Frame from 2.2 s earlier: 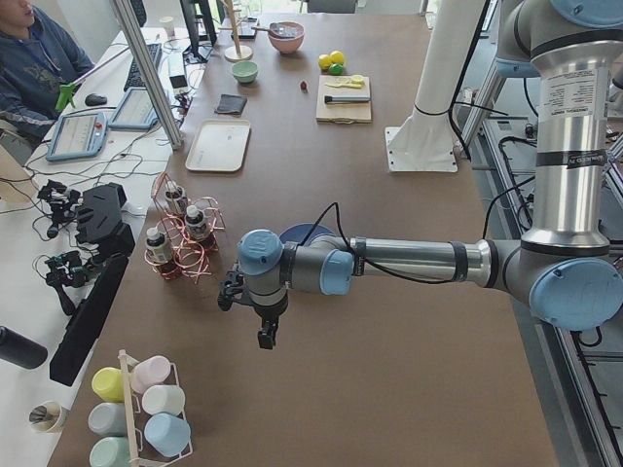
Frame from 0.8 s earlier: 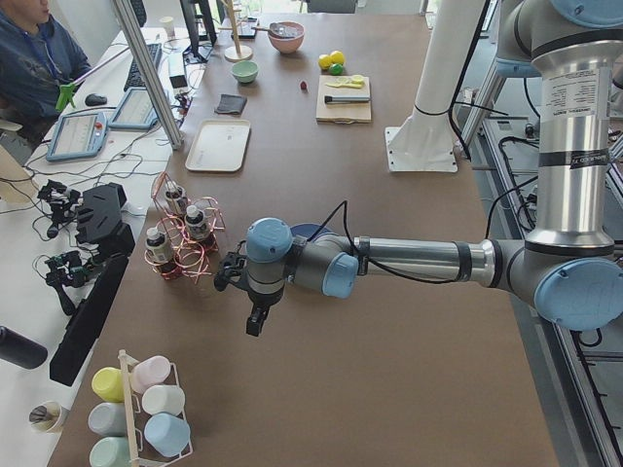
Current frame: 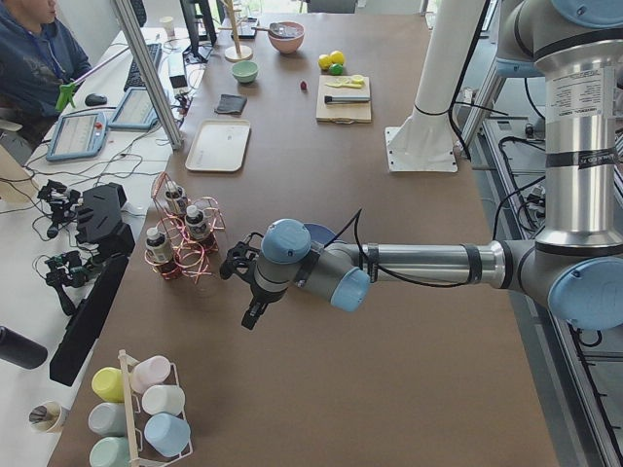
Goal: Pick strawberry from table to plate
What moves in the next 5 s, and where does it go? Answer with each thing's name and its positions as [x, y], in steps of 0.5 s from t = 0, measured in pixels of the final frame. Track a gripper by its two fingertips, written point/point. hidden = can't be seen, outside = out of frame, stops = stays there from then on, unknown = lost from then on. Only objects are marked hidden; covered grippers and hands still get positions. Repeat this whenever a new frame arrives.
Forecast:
blue plate: [309, 253] [309, 253] [309, 253] [309, 253] [308, 251] [303, 229] [298, 208] [293, 186] [294, 156] [295, 144] [296, 143]
robot's left gripper: [249, 321]/[268, 292] [242, 306]/[262, 279] [261, 293]/[275, 267] [279, 289]/[288, 263] [284, 290]/[294, 267] [291, 284]/[296, 274] [292, 266]/[293, 265] [281, 215]/[282, 214] [283, 172]/[283, 171] [289, 163]/[289, 162] [285, 168]/[287, 158]

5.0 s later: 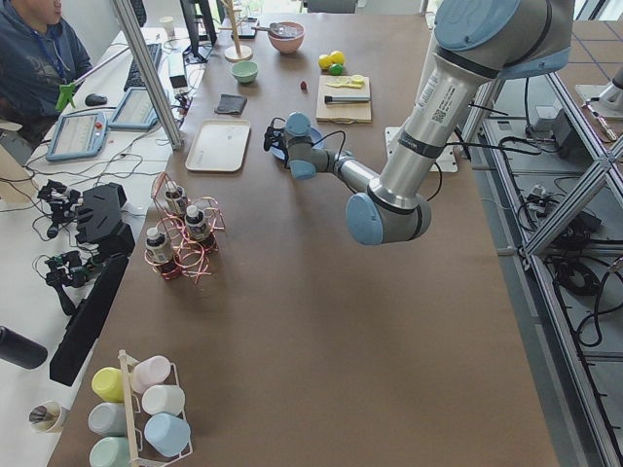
robot's left gripper: [284, 169]/[287, 157] [259, 198]/[267, 176] [230, 253]/[246, 231] [213, 320]/[237, 292] [234, 351]/[256, 321] [241, 357]/[262, 325] [245, 360]/[265, 328] [247, 361]/[267, 329] [248, 362]/[267, 330] [249, 363]/[268, 331] [252, 365]/[271, 333]
robot's right gripper: [304, 14]/[303, 7] [301, 27]/[302, 20] [297, 44]/[299, 36] [296, 63]/[300, 55] [299, 77]/[301, 67] [300, 85]/[301, 75] [302, 90]/[303, 80] [303, 92]/[304, 83] [304, 92]/[304, 87] [302, 93]/[303, 89] [296, 98]/[298, 95]

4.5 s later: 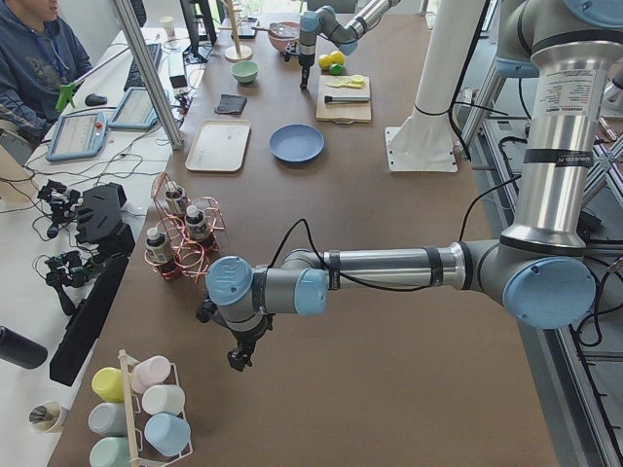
red strawberry: [304, 86] [298, 91] [295, 108] [293, 126] [294, 137] [295, 143] stops
robot's left gripper: [249, 363]/[268, 331] [252, 365]/[271, 333] [254, 367]/[273, 334] [255, 368]/[274, 335] [255, 368]/[274, 335] [255, 368]/[274, 335] [256, 368]/[274, 335] [258, 370]/[277, 337] [262, 373]/[280, 339] [265, 370]/[283, 336] [266, 368]/[283, 334]
robot's right gripper: [302, 92]/[303, 89] [296, 98]/[298, 95] [296, 114]/[299, 110] [293, 132]/[297, 129] [294, 144]/[297, 141] [295, 148]/[300, 144] [292, 147]/[302, 137] [283, 124]/[293, 112] [271, 89]/[278, 76] [282, 54]/[284, 42] [295, 26]/[296, 17]

